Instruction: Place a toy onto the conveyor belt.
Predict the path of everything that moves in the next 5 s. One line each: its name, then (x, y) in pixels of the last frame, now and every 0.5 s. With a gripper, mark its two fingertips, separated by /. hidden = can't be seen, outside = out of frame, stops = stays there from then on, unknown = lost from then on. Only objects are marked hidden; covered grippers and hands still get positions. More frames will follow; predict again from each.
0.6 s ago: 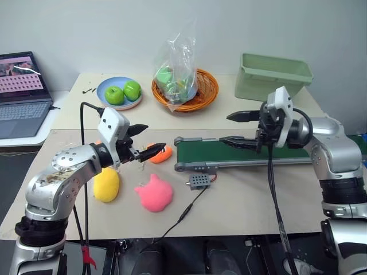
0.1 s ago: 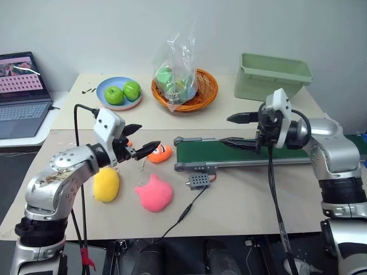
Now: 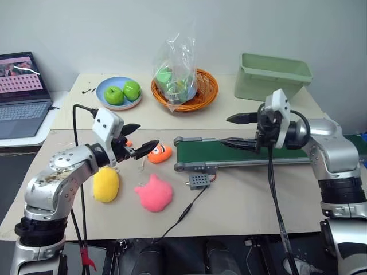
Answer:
yellow plush toy: (107, 184) (107, 184) (107, 184) (107, 184) (109, 182) (138, 165) (166, 147) (189, 143) (208, 144) (228, 146) (250, 147)
left gripper: (140, 125)/(159, 141) (99, 146)/(110, 163) (70, 165)/(74, 183) (89, 177)/(89, 196) (104, 176)/(99, 194) (135, 161)/(131, 175) (166, 145)/(163, 157) (192, 142)/(189, 152) (185, 141)/(187, 156) (177, 141)/(185, 160) (169, 140)/(181, 161)
right gripper: (226, 120)/(218, 140) (216, 132)/(213, 154) (209, 141)/(209, 164) (212, 138)/(211, 161) (221, 133)/(217, 156) (222, 131)/(219, 154) (224, 129)/(220, 152) (226, 128)/(220, 151) (230, 128)/(224, 151) (234, 128)/(228, 151) (234, 127)/(228, 151)

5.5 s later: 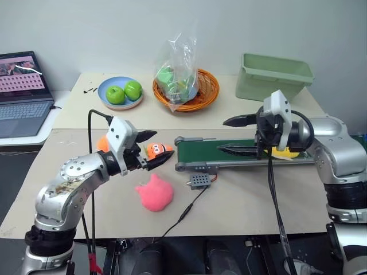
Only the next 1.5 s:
yellow plush toy: (282, 147) hidden hidden (361, 144)
left gripper: (157, 132)/(174, 151) (161, 129)/(178, 148) (164, 128)/(179, 148) (164, 128)/(179, 148)
right gripper: (222, 124)/(217, 147) (225, 123)/(219, 146) (229, 121)/(223, 145) (231, 120)/(225, 143)

